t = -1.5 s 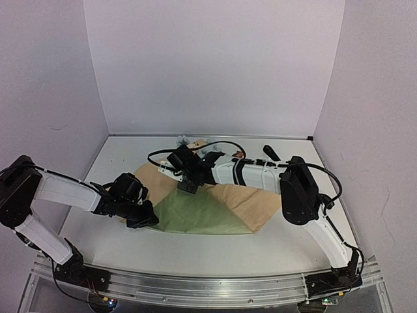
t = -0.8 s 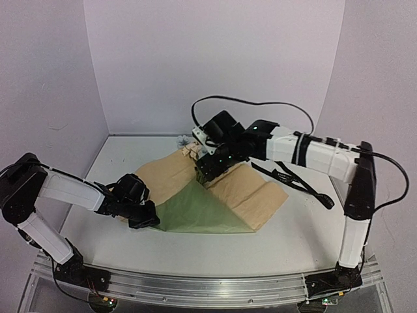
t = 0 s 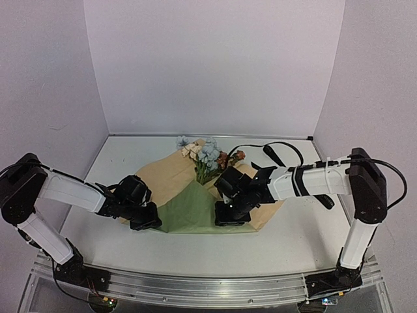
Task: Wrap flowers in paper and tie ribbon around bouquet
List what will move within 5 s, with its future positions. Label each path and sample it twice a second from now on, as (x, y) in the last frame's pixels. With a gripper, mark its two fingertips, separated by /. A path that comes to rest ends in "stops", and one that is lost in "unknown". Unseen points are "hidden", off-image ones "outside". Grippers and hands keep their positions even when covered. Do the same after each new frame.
left gripper: (160, 226)/(162, 223) (162, 226)/(164, 224) (164, 227)/(166, 224) (154, 232)/(156, 230) (141, 236)/(143, 233) (141, 231)/(143, 227) (166, 212)/(168, 210) (190, 212)/(192, 210) (196, 216)/(198, 214) (201, 220)/(203, 217) (201, 220)/(203, 218)
right gripper: (227, 224)/(231, 224) (234, 228)/(239, 228) (242, 231)/(247, 231) (247, 234)/(252, 234) (251, 235)/(255, 235) (254, 235)/(256, 234) (261, 232)/(257, 229) (262, 231)/(255, 225) (262, 233)/(256, 227) stops

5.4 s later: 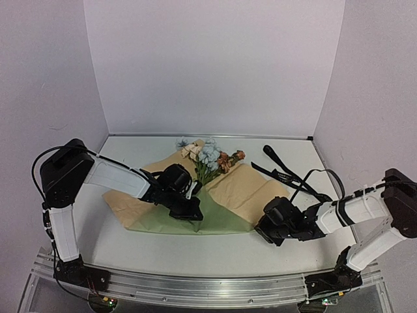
green and tan wrapping paper: (195, 194) (196, 194) (197, 196) (199, 198) (199, 198) (199, 198) (199, 198) (198, 198) (198, 198) (200, 198) (202, 203)
bunch of artificial flowers: (208, 167) (208, 167) (209, 169) (210, 170) (210, 170) (210, 170) (210, 170) (211, 170) (211, 170) (213, 172) (216, 177)
left gripper: (201, 220)/(203, 218) (203, 222)/(205, 220) (210, 223)/(212, 220) (217, 223)/(219, 220) (220, 233)/(222, 230) (218, 236)/(221, 233) (218, 236)/(221, 233) (220, 236)/(222, 233) (222, 237)/(224, 234) (230, 238)/(232, 235) (230, 231)/(232, 228)
right gripper: (258, 233)/(254, 228) (260, 234)/(257, 230) (266, 233)/(263, 228) (272, 233)/(269, 226) (264, 237)/(261, 230) (264, 235)/(261, 229) (261, 234)/(259, 228) (261, 230)/(260, 225) (262, 227)/(261, 223) (263, 225)/(262, 220) (270, 226)/(268, 220)

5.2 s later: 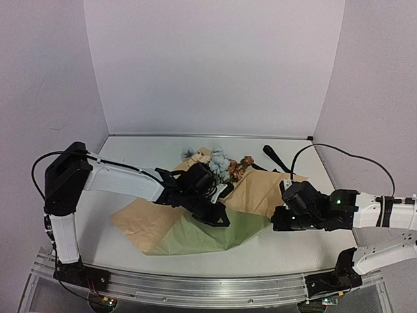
green and tan wrapping paper: (202, 206) (199, 208) (197, 209) (192, 210) (188, 212) (188, 212) (186, 213) (186, 213) (184, 213) (181, 213) (179, 213)
bunch of artificial flowers: (217, 179) (218, 180) (219, 181) (219, 181) (218, 182) (218, 182) (218, 183) (218, 183) (214, 182) (210, 182) (207, 182)
left gripper: (228, 226)/(230, 224) (216, 231)/(218, 228) (204, 238)/(206, 235) (195, 227)/(199, 224) (187, 213)/(193, 209) (184, 201)/(194, 194) (191, 196)/(196, 192) (190, 196)/(192, 193) (186, 197)/(188, 194) (183, 199)/(185, 196) (181, 200)/(182, 196)
right gripper: (273, 227)/(271, 221) (264, 224)/(262, 219) (254, 221)/(252, 217) (233, 226)/(231, 222) (211, 232)/(208, 228) (208, 233)/(205, 230) (207, 237)/(204, 233) (214, 235)/(205, 230) (219, 237)/(209, 231) (224, 240)/(213, 232) (227, 244)/(215, 236)

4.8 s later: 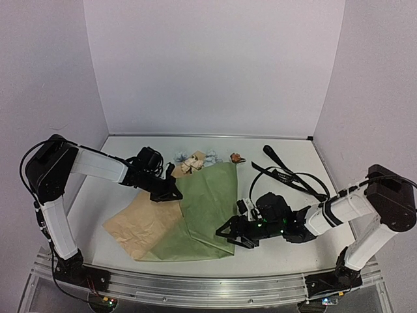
left gripper: (181, 200)/(182, 196) (181, 199)/(183, 196) (184, 192)/(185, 190) (190, 213)/(191, 210) (189, 228)/(191, 225) (188, 232)/(190, 229) (188, 232)/(190, 229) (188, 232)/(190, 229) (186, 232)/(189, 229) (185, 232)/(187, 228) (182, 229)/(184, 225)
right gripper: (227, 241)/(216, 233) (226, 248)/(215, 242) (221, 249)/(210, 242) (220, 249)/(208, 241) (219, 248)/(207, 240) (221, 239)/(209, 230) (223, 226)/(213, 215) (227, 214)/(217, 201) (231, 199)/(223, 187) (236, 185)/(229, 173) (234, 183)/(228, 171)

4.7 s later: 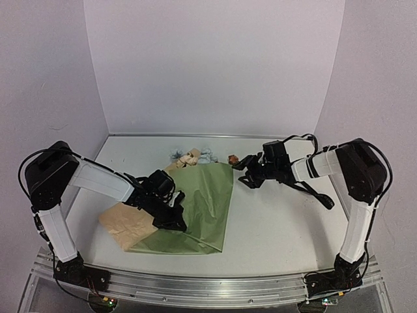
left gripper: (184, 231)/(187, 228) (180, 226)/(182, 223) (175, 221)/(177, 218) (177, 214)/(179, 212) (182, 216)/(184, 214) (181, 227)/(182, 224) (179, 230)/(180, 228) (178, 229)/(180, 227) (176, 227)/(178, 224) (160, 211)/(166, 207) (143, 230)/(149, 224)
right gripper: (238, 179)/(231, 167) (231, 185)/(225, 174) (225, 192)/(218, 182) (220, 196)/(212, 186) (218, 196)/(209, 184) (220, 193)/(212, 180) (224, 188)/(216, 175) (229, 182)/(221, 168) (238, 175)/(229, 162) (222, 202)/(210, 198) (205, 218)/(196, 215)

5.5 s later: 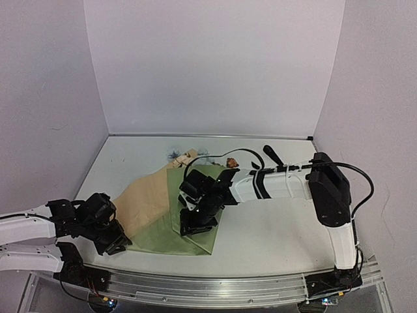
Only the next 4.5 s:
green and tan wrapping paper: (169, 208) (169, 204) (170, 200) (170, 197) (169, 198) (170, 198) (171, 197) (170, 197) (170, 197) (175, 194)
left gripper: (125, 250)/(132, 243) (123, 245)/(131, 238) (121, 240)/(129, 233) (120, 238)/(128, 229) (123, 239)/(129, 232) (124, 227)/(127, 223) (124, 217)/(126, 213) (123, 223)/(125, 220) (124, 218)/(126, 215) (132, 205)/(134, 202)
right gripper: (186, 235)/(181, 233) (190, 229)/(185, 229) (195, 224)/(190, 224) (199, 220)/(193, 220) (198, 223)/(192, 223) (196, 227)/(189, 227) (192, 228)/(184, 229) (183, 228)/(172, 229) (177, 231)/(168, 232) (176, 234)/(167, 235)

